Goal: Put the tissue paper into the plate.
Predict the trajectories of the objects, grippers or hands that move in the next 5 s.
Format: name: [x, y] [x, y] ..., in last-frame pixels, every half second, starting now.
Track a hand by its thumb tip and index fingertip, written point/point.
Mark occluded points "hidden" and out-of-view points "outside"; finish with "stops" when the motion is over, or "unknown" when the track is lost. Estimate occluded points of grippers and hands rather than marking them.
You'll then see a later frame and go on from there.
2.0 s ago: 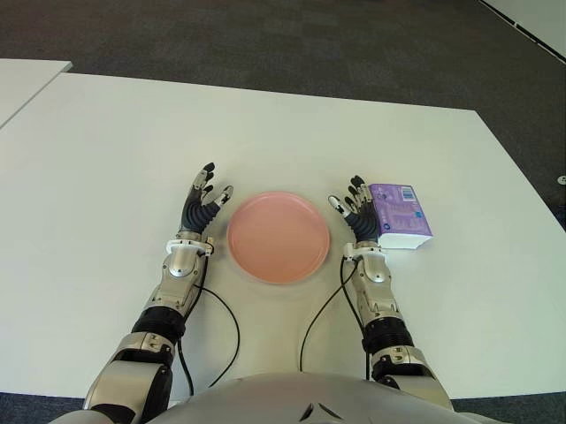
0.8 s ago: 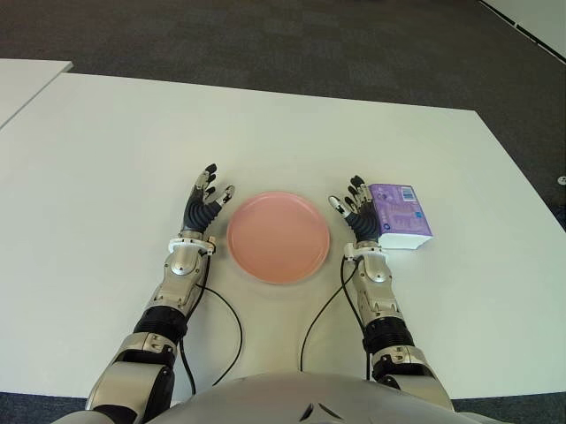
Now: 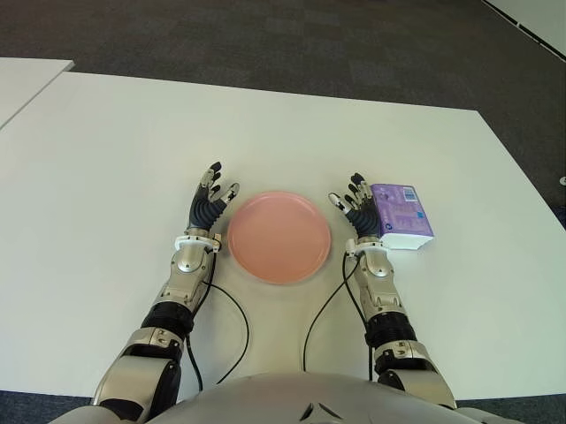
right robot hand: [330, 194]/[356, 174] [337, 181]/[364, 159] [348, 152]/[382, 116] [359, 129]/[399, 69] [379, 136]/[419, 67] [398, 181]/[414, 117] [393, 221]/[384, 160] [395, 244]/[373, 187] [401, 263]/[369, 211] [402, 253]/[371, 203] [407, 242]/[377, 192]

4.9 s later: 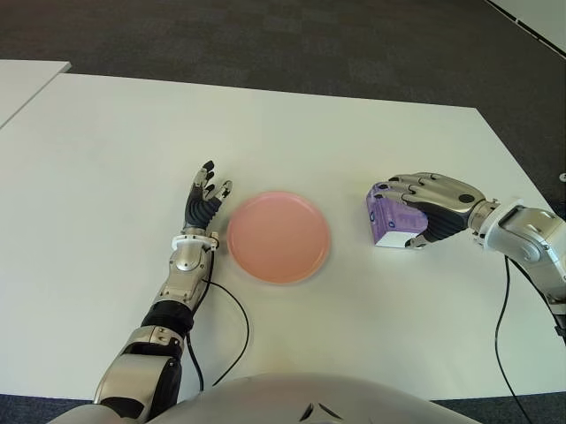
right robot hand: [406, 246]/[374, 196] [409, 228]/[386, 176] [415, 223]/[395, 169] [418, 221]/[400, 166] [416, 221]/[400, 167] [414, 221]/[400, 169] [416, 219]/[403, 170] [417, 218]/[406, 170] [415, 219]/[404, 172] [414, 222]/[402, 174] [411, 225]/[398, 177]

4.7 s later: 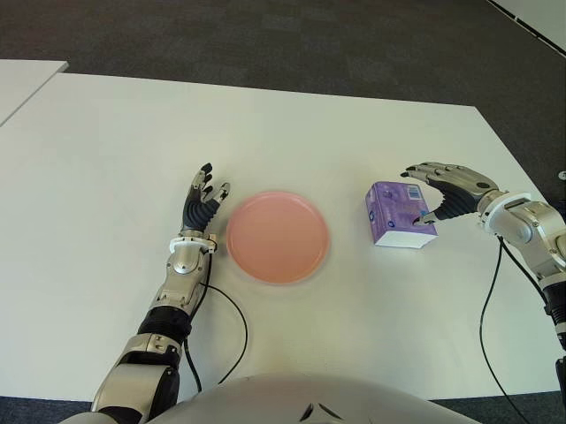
purple tissue pack: [401, 215] [401, 215] [401, 215] [401, 215] [401, 215] [400, 213] [399, 206] [398, 202] [397, 200] stops
right robot hand: [413, 223]/[401, 175] [410, 227]/[396, 178] [407, 232]/[390, 182] [406, 238]/[386, 186] [406, 241]/[387, 190] [406, 243]/[388, 194] [401, 235]/[388, 191] [396, 230]/[387, 188] [393, 227]/[385, 185] [391, 228]/[384, 185] [388, 229]/[381, 186]

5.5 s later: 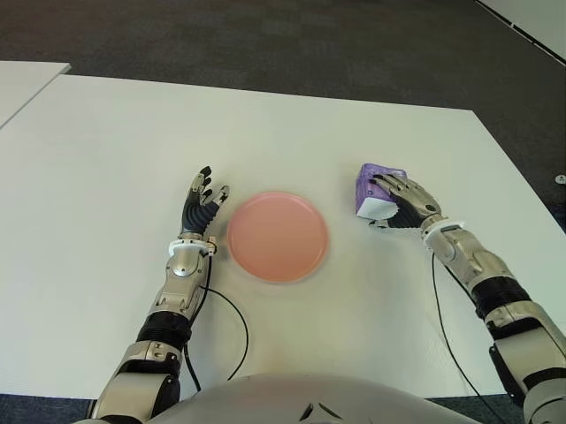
purple tissue pack: [383, 193] [383, 193] [383, 193] [383, 196] [383, 199] [382, 200] [381, 201] [381, 200] [382, 190] [382, 167] [376, 150]
left robot hand: [227, 186]/[210, 167] [228, 187]/[210, 167] [227, 186]/[210, 166] [227, 185]/[210, 166] [228, 184]/[210, 165] [229, 183]/[210, 164] [230, 182]/[210, 164] [230, 181]/[211, 163] [233, 178]/[213, 158] stops
right robot hand: [370, 223]/[370, 180] [364, 222]/[370, 179] [363, 221]/[370, 179] [363, 219]/[373, 181] [362, 218]/[376, 184] [361, 218]/[376, 185] [359, 219]/[376, 186] [359, 218]/[376, 185] [361, 207]/[379, 174] [359, 183]/[383, 148] [349, 169]/[377, 130]

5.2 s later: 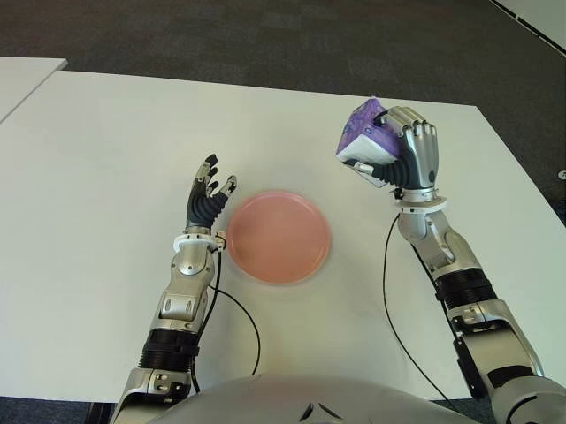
purple tissue pack: [372, 142] [333, 169] [302, 194] [290, 214] [287, 220] [282, 217] [284, 221] [287, 226] [291, 229] [295, 227] [300, 224]
pink plate: [279, 238] [279, 238] [279, 238] [279, 238] [279, 238] [279, 231] [280, 232] [282, 232] [283, 232] [287, 232] [290, 231]
left robot hand: [234, 177]/[215, 155] [235, 178]/[216, 156] [234, 179]/[215, 158] [231, 181]/[213, 161] [233, 178]/[214, 157] [226, 186]/[210, 166] stops
right robot hand: [345, 163]/[375, 122] [311, 196]/[329, 153] [286, 225]/[293, 181] [273, 246]/[274, 201] [270, 248]/[270, 208] [264, 246]/[264, 206] [267, 248]/[254, 198] [270, 251]/[249, 195] [278, 247]/[257, 193] [296, 214]/[285, 163] [313, 181]/[314, 134]

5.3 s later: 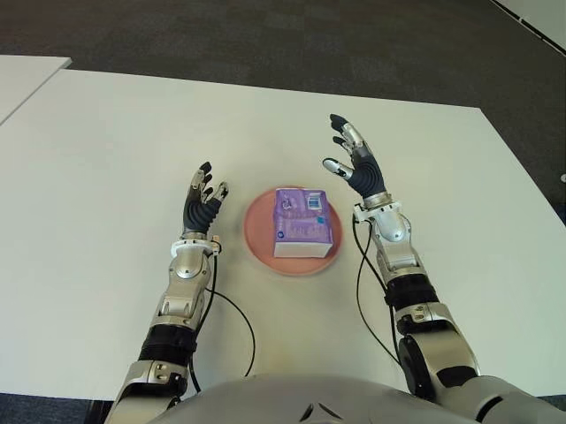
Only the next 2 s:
right robot hand: [324, 162]/[331, 116] [345, 172]/[363, 136] [360, 183]/[385, 160] [363, 186]/[392, 169] [364, 193]/[395, 176]

